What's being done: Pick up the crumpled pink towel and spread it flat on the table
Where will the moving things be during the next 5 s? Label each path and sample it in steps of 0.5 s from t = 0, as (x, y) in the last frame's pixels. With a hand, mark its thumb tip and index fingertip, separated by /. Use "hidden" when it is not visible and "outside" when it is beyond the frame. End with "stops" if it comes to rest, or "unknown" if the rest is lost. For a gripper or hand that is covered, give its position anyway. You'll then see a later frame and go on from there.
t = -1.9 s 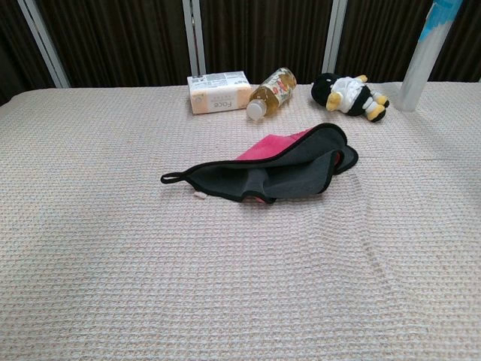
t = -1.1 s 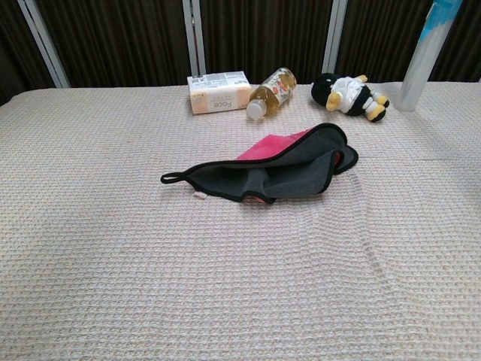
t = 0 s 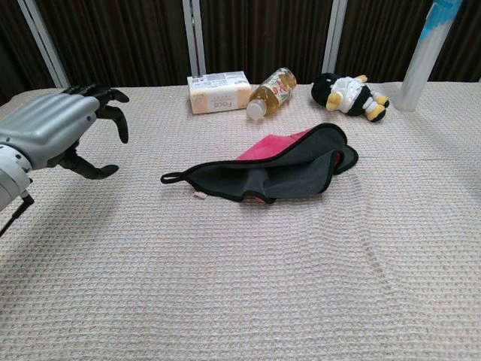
pink and dark grey towel: (272, 167) (272, 167) (272, 167) (271, 167) (270, 165) (269, 159) (269, 126) (283, 101) (300, 87) (327, 75) (337, 75)
left robot hand: (116, 168)/(125, 141) (148, 183)/(158, 159) (166, 191)/(174, 169) (173, 183)/(177, 172) (166, 176)/(170, 169) (169, 132)/(173, 125) (218, 29)/(223, 21) outside outside outside outside
right robot hand: outside outside outside outside outside outside outside (467, 121)/(455, 53) (444, 122)/(431, 67) (410, 135)/(396, 103) (385, 135)/(377, 106)

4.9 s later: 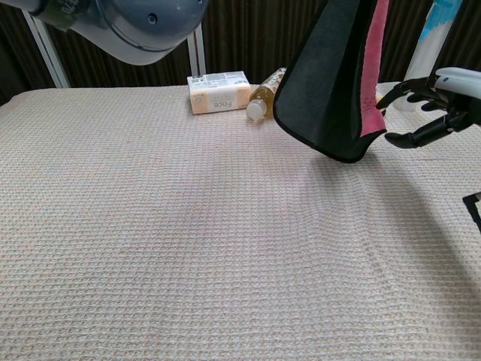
pink and dark grey towel: (337, 75) (339, 75) (363, 75) (369, 75) (363, 75) (344, 73) (312, 66) (298, 64) (319, 60) (327, 71) (319, 94)
left robot hand: outside outside outside outside outside outside outside outside outside (229, 2)/(232, 0) (205, 33)/(208, 26)
right robot hand: (386, 136)/(378, 107) (379, 131)/(374, 101) (382, 130)/(379, 99) (389, 134)/(388, 113) (401, 133)/(401, 120) (413, 106)/(418, 95) (418, 59)/(425, 48) (408, 28)/(415, 18) outside (419, 24)/(427, 13) (423, 77)/(430, 69)

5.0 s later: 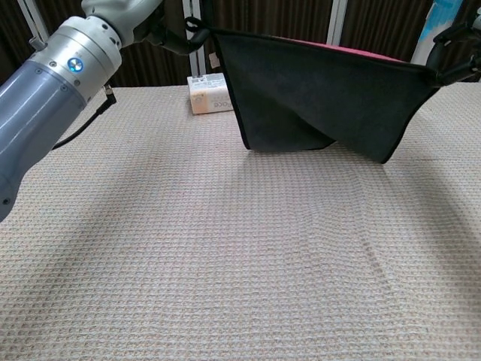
pink and dark grey towel: (319, 94) (331, 117) (334, 137) (331, 157) (331, 182) (329, 192) (328, 201) (329, 212) (330, 224) (336, 227) (340, 232)
left robot hand: (205, 33)/(208, 26) (194, 65)/(196, 57) (179, 87)/(181, 80) (158, 106)/(160, 99) (159, 141)/(161, 135) (175, 174)/(178, 168) (191, 204)/(193, 199) (193, 233)/(202, 212) (182, 261)/(208, 209) (174, 263)/(203, 207) (178, 269)/(210, 210)
right robot hand: (423, 77)/(430, 69) (447, 120)/(451, 111) (463, 153)/(467, 142) (462, 183)/(466, 171) (457, 209)/(460, 197) (456, 222)/(460, 210) (456, 235)/(460, 223) (461, 246)/(463, 234) (469, 254)/(472, 241) (479, 257)/(479, 242) (479, 271)/(479, 248)

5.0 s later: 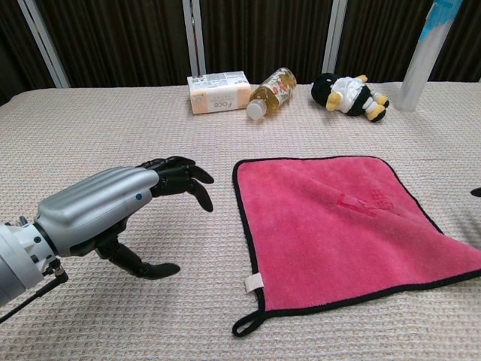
tea bottle with white cap: (273, 92) (273, 92) (273, 92) (273, 92) (273, 92) (273, 92) (273, 93) (279, 95) stops
left robot hand: (178, 269)/(210, 210) (184, 252)/(218, 215) (210, 259)/(249, 259) (251, 287)/(298, 279) (263, 312)/(309, 299) (240, 320)/(289, 307) (223, 325)/(274, 312) (221, 311)/(279, 277) (206, 251)/(258, 210) (194, 207)/(236, 172) (167, 200)/(203, 150)

